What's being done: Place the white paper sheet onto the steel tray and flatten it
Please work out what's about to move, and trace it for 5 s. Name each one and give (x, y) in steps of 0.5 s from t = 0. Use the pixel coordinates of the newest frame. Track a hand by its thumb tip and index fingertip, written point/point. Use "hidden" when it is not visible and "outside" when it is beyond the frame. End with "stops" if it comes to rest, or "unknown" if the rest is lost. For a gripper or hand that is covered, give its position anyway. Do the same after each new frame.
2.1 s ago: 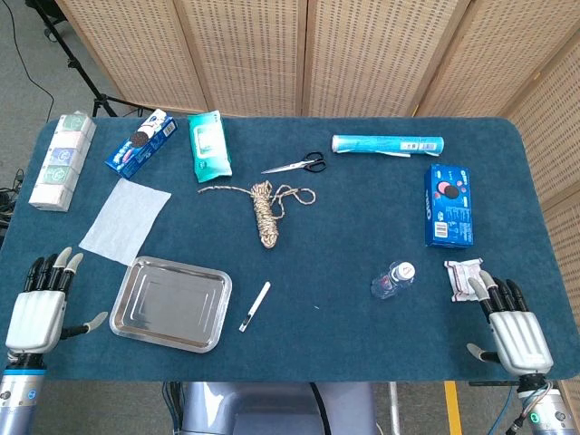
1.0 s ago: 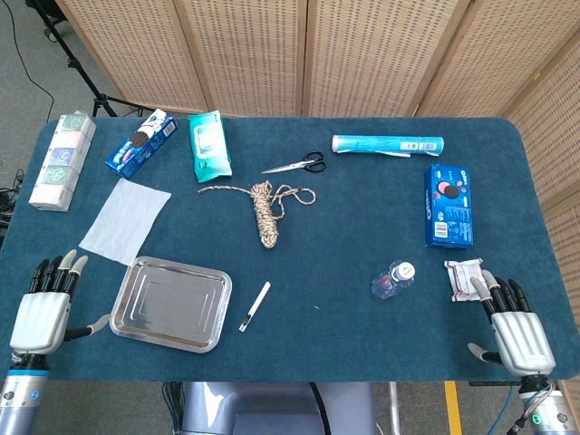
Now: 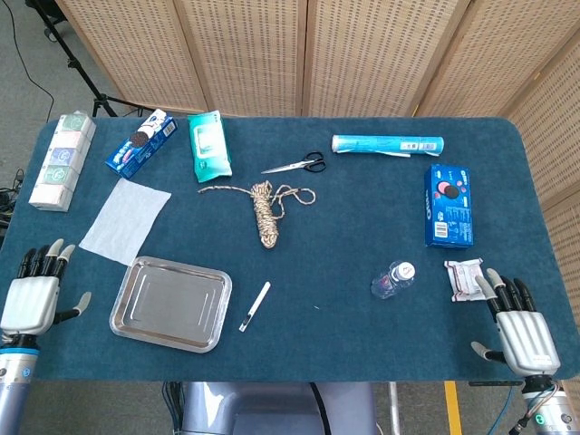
white paper sheet: (125, 221) (125, 221) (125, 221) (125, 221) (125, 221) (125, 221) (125, 222) (127, 227) (139, 225) (158, 212) (179, 258)
left robot hand: (89, 294)/(73, 246) (80, 284)/(78, 241) (84, 271)/(86, 239) (94, 268)/(96, 242) (105, 266)/(107, 241) (101, 265)/(104, 240) (103, 264)/(106, 242) (101, 258)/(107, 248) (105, 249)/(108, 244) (125, 228)/(127, 225) (152, 261)/(153, 246)

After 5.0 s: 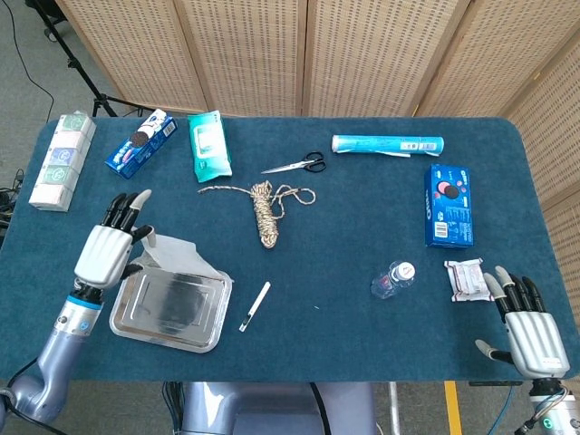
white paper sheet: (179, 258) (188, 285) (176, 304) (167, 309) (159, 302) (165, 301) (162, 308) (153, 302) (154, 304) (158, 303) (176, 302)
left robot hand: (152, 261)/(153, 246) (155, 290)/(159, 272) (140, 302)/(145, 285) (129, 309)/(134, 293) (122, 304)/(127, 289) (124, 310)/(129, 294) (120, 315)/(126, 300) (110, 307)/(119, 292) (110, 308)/(127, 280) (114, 307)/(134, 267) (116, 309)/(137, 265)

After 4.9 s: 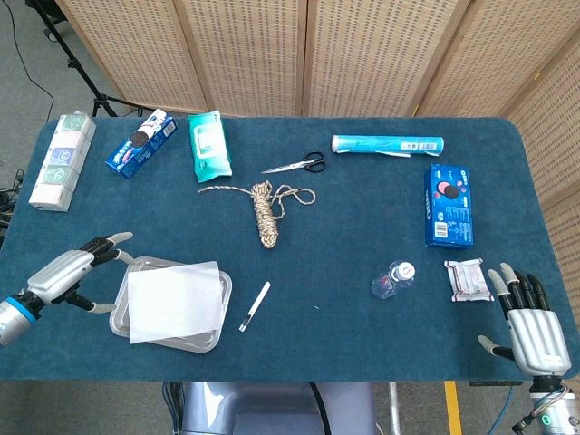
left robot hand: (115, 307)/(135, 264) (121, 316)/(143, 271) (147, 323)/(165, 279) (171, 328)/(191, 285) (184, 334)/(203, 292) (193, 338)/(213, 296) (197, 343)/(217, 302) (198, 349)/(218, 307) (198, 334)/(217, 290) (187, 365)/(212, 316) (172, 382)/(198, 333)

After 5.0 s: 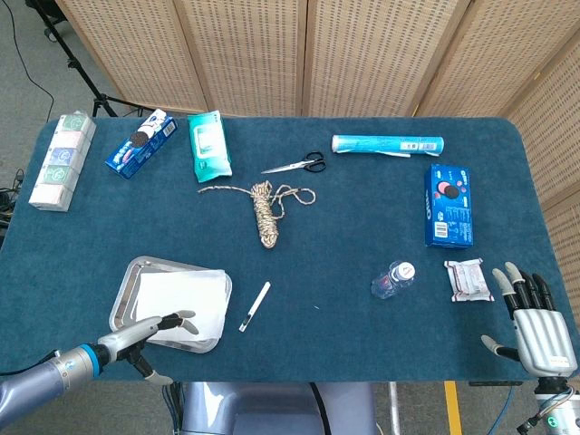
left robot hand: (172, 382)/(198, 333) (157, 390)/(181, 343) (146, 393)/(171, 347) (138, 392)/(161, 346) (137, 383)/(159, 336) (138, 373)/(159, 325) (147, 343)/(159, 284) (164, 332)/(175, 277) (177, 334)/(191, 280) (182, 342)/(198, 289) (184, 344)/(201, 293)

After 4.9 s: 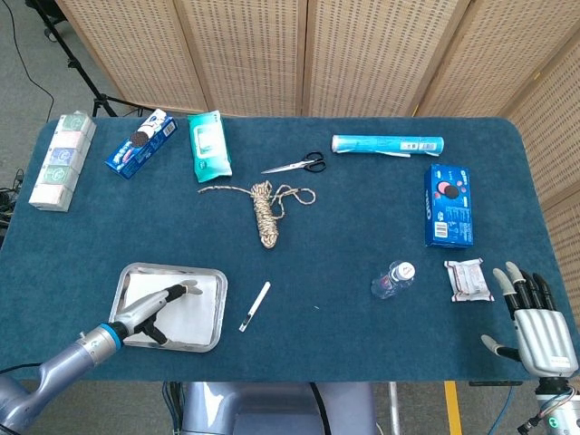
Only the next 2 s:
left robot hand: (184, 344)/(201, 293) (185, 344)/(202, 294) (186, 347)/(204, 295) (179, 328)/(194, 271) (141, 315)/(140, 255)

